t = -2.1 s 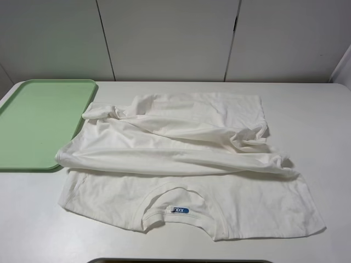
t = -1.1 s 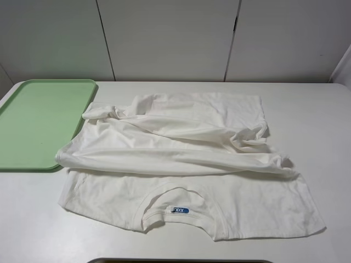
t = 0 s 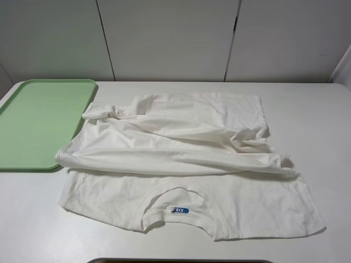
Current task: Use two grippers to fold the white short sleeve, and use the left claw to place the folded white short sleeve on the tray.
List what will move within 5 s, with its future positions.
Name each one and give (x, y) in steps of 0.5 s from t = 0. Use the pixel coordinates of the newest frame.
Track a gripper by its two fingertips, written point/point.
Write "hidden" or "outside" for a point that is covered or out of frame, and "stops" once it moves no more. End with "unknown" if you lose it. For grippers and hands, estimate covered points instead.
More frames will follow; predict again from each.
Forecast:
white short-sleeve shirt: (185, 167) (185, 167) (185, 167) (185, 167) (185, 167) (185, 167) (185, 167) (185, 167) (185, 167) (188, 168) (191, 171)
left gripper: outside outside (11, 183)/(4, 163) (34, 164)/(21, 144) (57, 145)/(38, 125) (64, 140)/(42, 119) (64, 140)/(42, 120) (64, 141)/(42, 120) (64, 141)/(42, 120) (64, 141)/(42, 120) (66, 136)/(40, 114)
right gripper: outside outside (331, 168)/(344, 145) (303, 174)/(312, 146) (274, 180)/(281, 147) (262, 186)/(267, 152) (260, 188)/(264, 154) (264, 185)/(265, 153) (266, 182)/(266, 155) (271, 170)/(270, 162) (275, 172)/(275, 166)

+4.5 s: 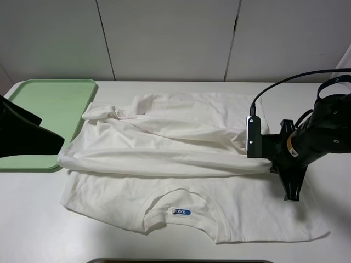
white short-sleeve shirt: (188, 168) (191, 170) (192, 171) (191, 171) (190, 172) (190, 172) (190, 172) (190, 172) (191, 170) (201, 137) (207, 128)
left gripper: (64, 141)/(42, 120) (66, 136)/(40, 115) (89, 152)/(67, 127) (102, 179)/(89, 147) (103, 174)/(97, 142) (90, 178)/(95, 148) (78, 176)/(89, 152) (78, 169)/(83, 159) (89, 153)/(90, 148) (87, 102)/(88, 98) (87, 89)/(88, 85)
right gripper: (270, 170)/(270, 162) (275, 172)/(274, 166) (276, 172)/(276, 168) (270, 171)/(271, 166) (266, 170)/(267, 165) (265, 169)/(265, 164) (264, 170)/(264, 165) (263, 170)/(264, 165) (267, 164)/(268, 160) (294, 110)/(295, 105) (302, 76)/(302, 72)

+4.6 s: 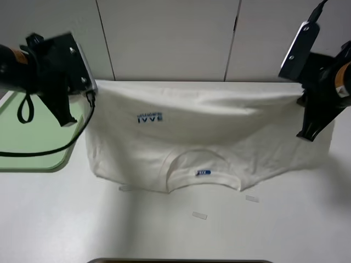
white short-sleeve shirt: (203, 133) (207, 127) (212, 121) (209, 107) (198, 81) (217, 63) (224, 73) (212, 111) (207, 109) (207, 121) (203, 142)
left gripper: (86, 95)/(87, 91) (88, 88)/(89, 84) (89, 81)/(90, 77) (85, 62)/(85, 58) (72, 17)/(73, 13) outside outside (57, 9)/(58, 4) (93, 61)/(93, 57) (93, 73)/(93, 69) (77, 115)/(79, 111)
right gripper: (297, 102)/(298, 98) (302, 73)/(303, 68) (307, 44)/(308, 39) (312, 25)/(312, 22) (329, 2)/(330, 2) outside outside outside (308, 27)/(308, 23) (294, 58)/(295, 55) (290, 100)/(290, 96)

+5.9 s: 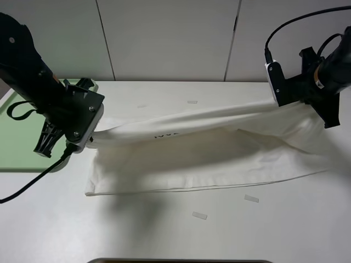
white short-sleeve shirt: (207, 150) (204, 152) (202, 155) (199, 158) (197, 160) (196, 162) (195, 165) (194, 169) stops
left gripper: (83, 142)/(86, 139) (83, 149)/(85, 146) (83, 156)/(84, 153) (82, 163)/(84, 159) (83, 172)/(85, 168) (85, 181)/(86, 177) (86, 189)/(89, 180) (92, 190)/(101, 157) (97, 155)/(103, 127) (101, 114)/(90, 88) (98, 74)/(64, 47)
right gripper: (299, 104)/(299, 100) (298, 117)/(298, 113) (297, 130)/(297, 126) (296, 143)/(296, 139) (297, 150)/(296, 147) (297, 158)/(296, 154) (297, 166)/(296, 158) (300, 177)/(293, 146) (306, 147)/(303, 116) (300, 109)/(309, 85) (299, 84)/(316, 80)

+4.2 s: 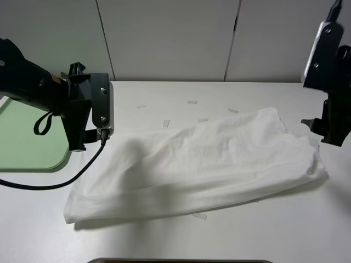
left gripper: (103, 135)/(104, 108) (100, 95)/(78, 68) (81, 48)/(43, 25) outside outside outside outside outside outside outside outside
right gripper: (301, 122)/(305, 88) (300, 97)/(312, 83) (299, 76)/(318, 79) (299, 78)/(319, 81) (299, 80)/(319, 82) (299, 80)/(319, 82) (298, 79)/(318, 80) (294, 78)/(312, 79) (286, 79)/(303, 79) (282, 79)/(299, 78) (281, 79)/(298, 78)

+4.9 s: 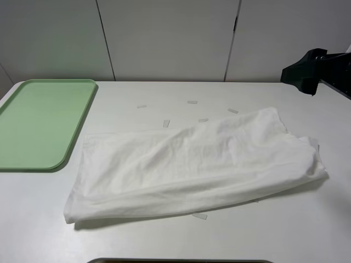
white short-sleeve shirt: (195, 169) (195, 169) (195, 169) (195, 169) (195, 169) (195, 169) (195, 169) (195, 169) (195, 169) (198, 169) (212, 164)
right gripper: (281, 78)/(298, 77) (279, 85)/(297, 83) (277, 91)/(296, 88) (291, 94)/(335, 98) (288, 126)/(326, 123) (285, 134)/(321, 130) (283, 138)/(316, 133) (281, 141)/(311, 136) (277, 145)/(294, 141) (279, 147)/(283, 145) (292, 139)/(296, 138)

